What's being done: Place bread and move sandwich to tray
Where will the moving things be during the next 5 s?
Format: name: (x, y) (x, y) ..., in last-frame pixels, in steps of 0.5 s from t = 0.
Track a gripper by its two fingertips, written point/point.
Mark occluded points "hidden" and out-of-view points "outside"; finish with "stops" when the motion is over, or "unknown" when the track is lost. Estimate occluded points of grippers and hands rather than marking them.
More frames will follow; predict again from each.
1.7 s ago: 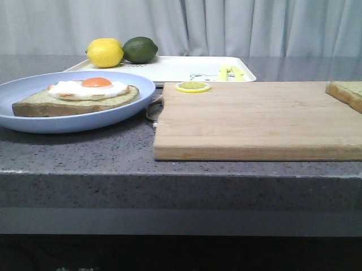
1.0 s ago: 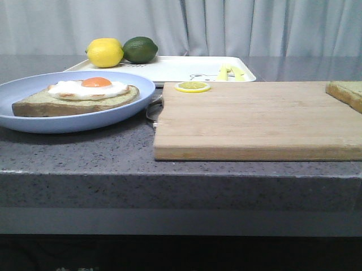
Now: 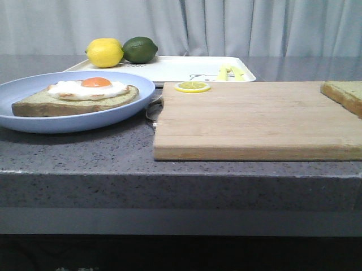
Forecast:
plain bread slice: (348, 96) (347, 59) (278, 21) (89, 13) (71, 57) (66, 74) (68, 79) stops
right gripper: outside outside outside outside (94, 47)/(104, 59) (96, 53)/(105, 66) (111, 49)/(128, 70) (159, 18)/(177, 32) outside outside outside

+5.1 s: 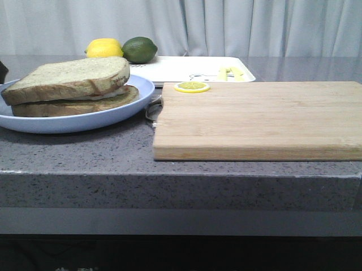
plain bread slice: (69, 80) (69, 80) (65, 79) (74, 61) (110, 15) (148, 35) (162, 44) (160, 47) (161, 50) stops
blue plate: (69, 103) (69, 103) (65, 102) (72, 82) (105, 33) (145, 48) (160, 56) (159, 59) (160, 64) stops
toasted bread slice: (75, 102) (75, 102) (71, 101) (77, 86) (111, 36) (149, 53) (163, 61) (162, 63) (163, 65) stops
fried egg: (88, 91) (88, 91) (84, 91) (92, 80) (124, 32) (157, 50) (169, 57) (168, 59) (169, 61) stops
left gripper: outside (18, 93)/(1, 107) (10, 90)/(1, 101) (16, 51)/(6, 63) (51, 8)/(41, 16) (102, 34)/(92, 39) (121, 48)/(111, 52) (117, 45)/(106, 49) (112, 33)/(97, 37) (104, 20)/(96, 22) outside

